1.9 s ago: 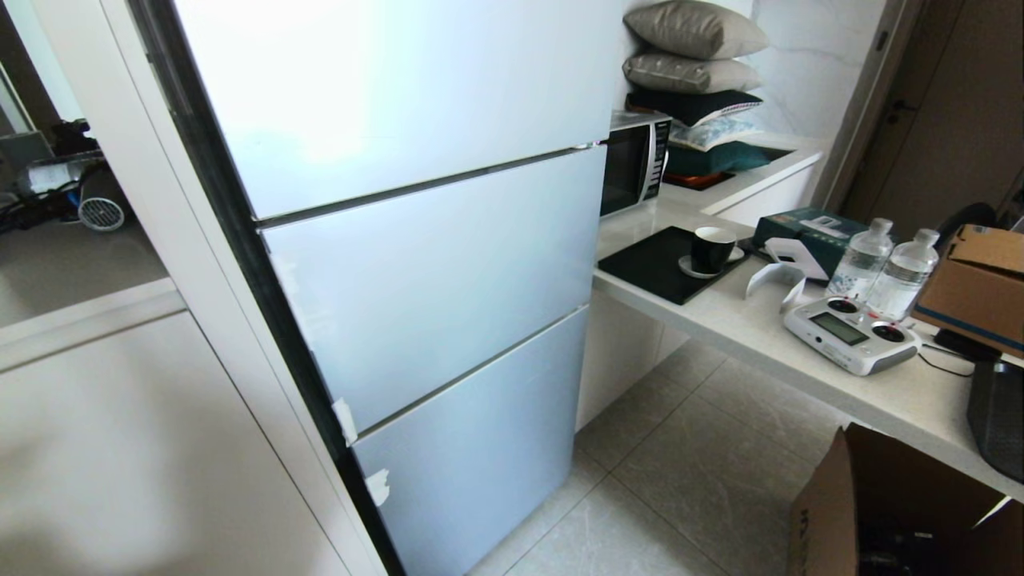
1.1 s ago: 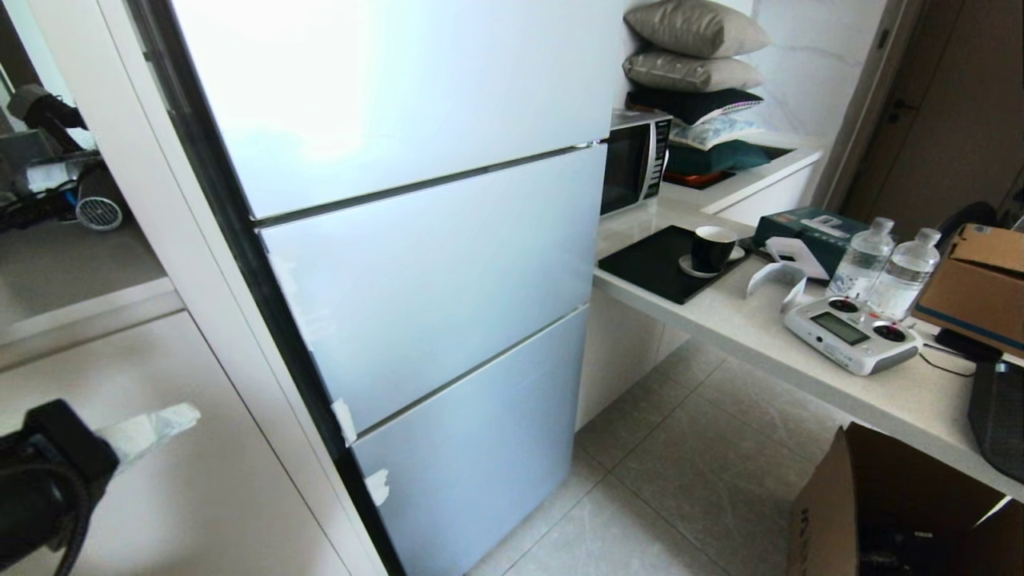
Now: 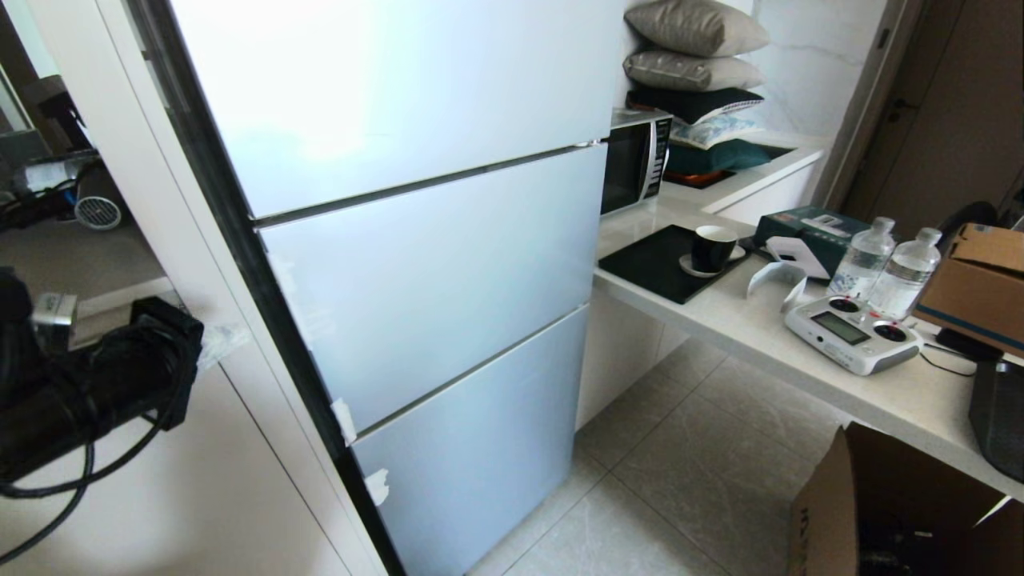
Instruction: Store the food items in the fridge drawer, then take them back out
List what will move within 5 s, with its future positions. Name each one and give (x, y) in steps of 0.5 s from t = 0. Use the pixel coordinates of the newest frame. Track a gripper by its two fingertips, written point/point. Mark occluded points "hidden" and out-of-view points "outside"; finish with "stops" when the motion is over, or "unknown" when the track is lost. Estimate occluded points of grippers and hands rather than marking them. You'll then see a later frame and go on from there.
silver fridge door: (443, 285) (443, 285) (443, 285) (443, 285) (445, 285) (476, 294) (526, 308) (575, 323) (650, 316) (736, 299) (765, 293)
left gripper: (246, 338)/(238, 328) (251, 299)/(245, 292) (270, 289)/(264, 282) (279, 289)/(274, 281) (285, 295)/(280, 287) (303, 322)/(298, 313) (327, 361)/(322, 352) (352, 401)/(346, 392) outside outside outside

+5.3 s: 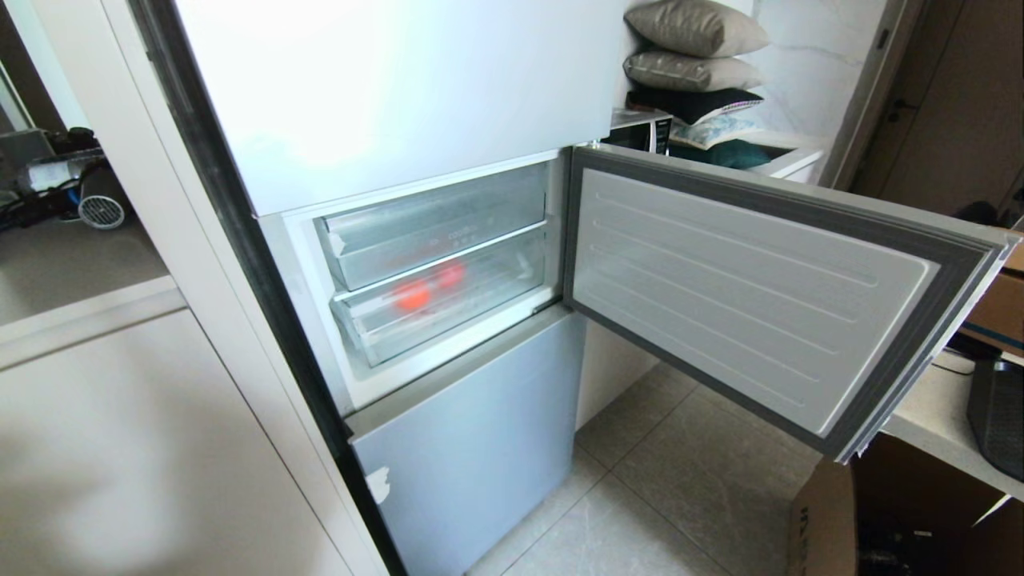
silver fridge door: (765, 293) (762, 299) (759, 302) (758, 302) (758, 302) (758, 302) (758, 302) (797, 310) (912, 350) (983, 380) (1003, 390)
clear plastic drawer: (443, 293) (443, 293) (443, 293) (443, 293) (443, 293) (443, 293) (443, 293) (476, 289) (593, 288) (743, 308) (809, 320)
red apple: (450, 274) (450, 274) (450, 274) (450, 274) (450, 274) (450, 274) (450, 274) (480, 270) (590, 272) (729, 291) (791, 302)
orange bell pepper: (413, 296) (413, 296) (413, 296) (413, 296) (413, 296) (413, 296) (413, 296) (443, 291) (552, 287) (683, 301) (740, 310)

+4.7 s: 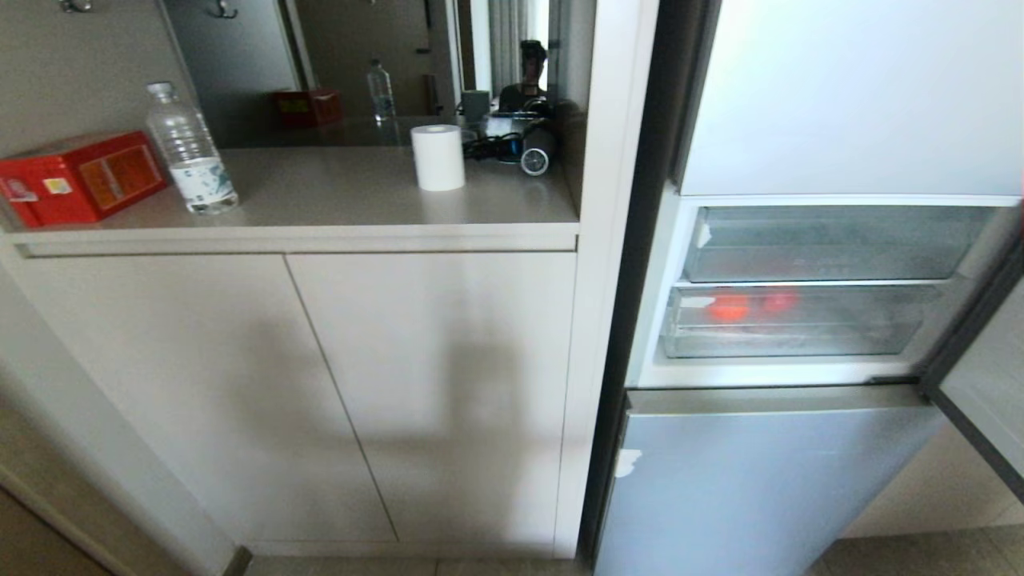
clear plastic drawer: (795, 317) (816, 322) (837, 328) (851, 331) stops
red apple: (778, 299) (797, 303) (817, 308) (830, 310) stops
orange bell pepper: (728, 307) (746, 311) (764, 316) (776, 318) stops
right gripper: outside outside outside (831, 439)/(884, 431) (789, 407)/(847, 402) (747, 376)/(809, 374) (720, 352)/(785, 353) (715, 339)/(779, 342) (710, 326)/(773, 331) (708, 322)/(770, 327) (711, 316)/(772, 322)

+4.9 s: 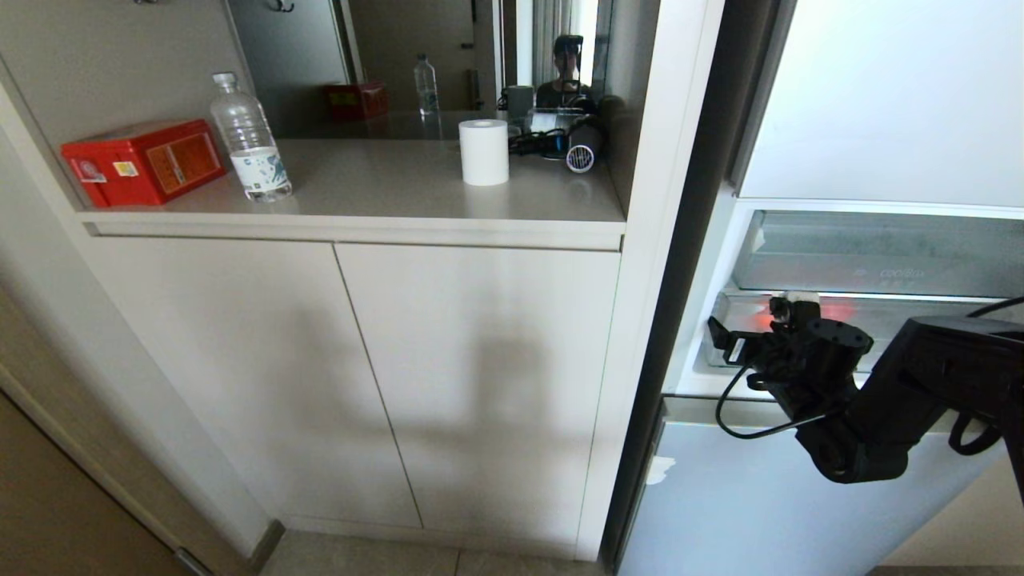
clear plastic drawer: (851, 331) (851, 331) (851, 331) (851, 331) (851, 331) (852, 331) (854, 333) (861, 339) (868, 346) (873, 352) (874, 354)
red apple: (830, 310) (830, 310) (830, 310) (830, 310) (830, 310) (831, 311) (832, 312) (839, 318) (846, 325) (853, 333) (854, 334)
orange bell pepper: (776, 318) (776, 318) (776, 318) (776, 318) (776, 318) (776, 319) (777, 320) (783, 326) (790, 332) (796, 339) (797, 341)
right gripper: (710, 317)/(771, 323) (713, 311)/(774, 318) (714, 310)/(773, 317) (714, 309)/(771, 314) (714, 310)/(773, 316) (715, 311)/(759, 316) (717, 313)/(729, 314) (725, 326)/(734, 327) (745, 354)/(764, 356) (780, 404)/(823, 407) (820, 357)/(891, 363)

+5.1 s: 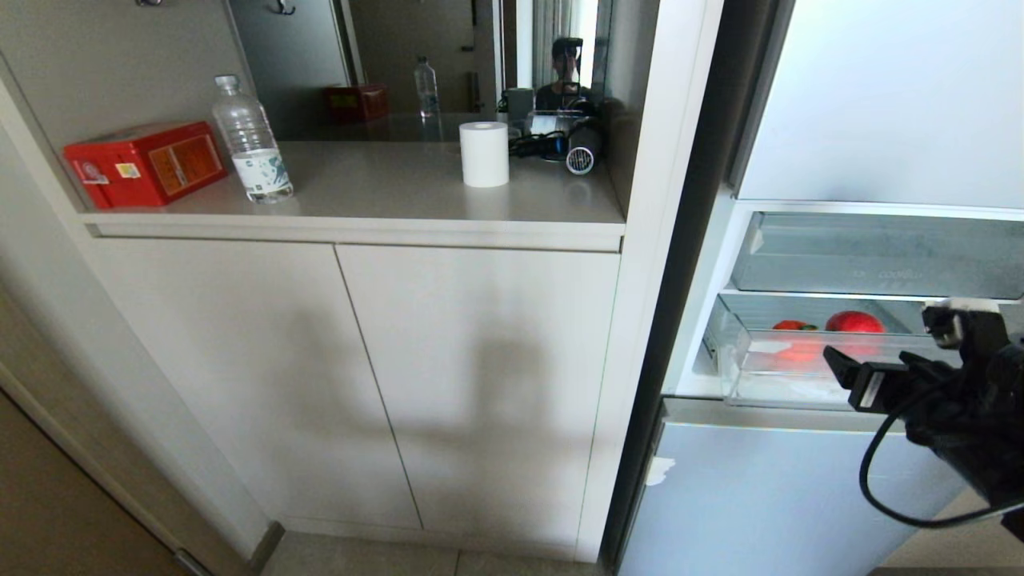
clear plastic drawer: (874, 354) (874, 354) (878, 359) (882, 366) (887, 372) (891, 379) (896, 386) (903, 396) (909, 405) stops
red apple: (854, 334) (854, 334) (863, 343) (872, 353) (881, 363) (889, 370) (896, 378) (907, 390) (918, 402) stops
orange bell pepper: (797, 341) (797, 341) (804, 349) (811, 358) (818, 368) (824, 377) (830, 386) (841, 400) (850, 413) stops
right gripper: (826, 347)/(901, 354) (830, 305)/(845, 304) (837, 320)/(848, 317) (845, 339)/(855, 335) (854, 357)/(864, 352) (876, 369)/(885, 364) (898, 381)/(906, 376) (909, 397)/(917, 392) (915, 409)/(924, 403) (892, 390)/(906, 382) (879, 387)/(907, 372)

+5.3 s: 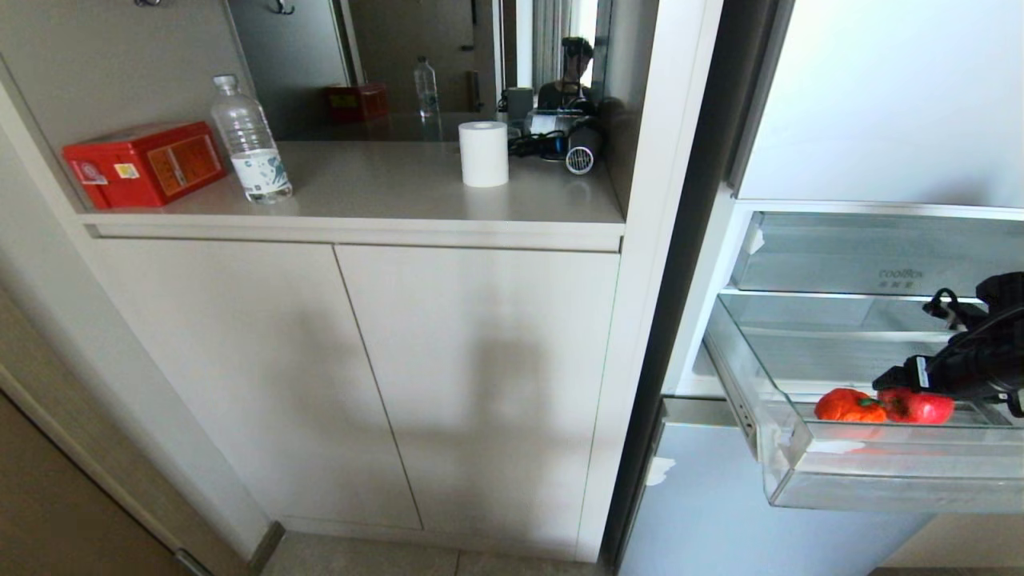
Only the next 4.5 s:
red apple: (917, 402) (912, 402) (912, 402) (943, 365) (1006, 339) hidden hidden hidden hidden hidden
right gripper: (872, 386)/(907, 366) (867, 396)/(906, 375) (873, 398)/(904, 379) (902, 360)/(937, 342) (965, 333)/(995, 317) outside outside outside outside outside

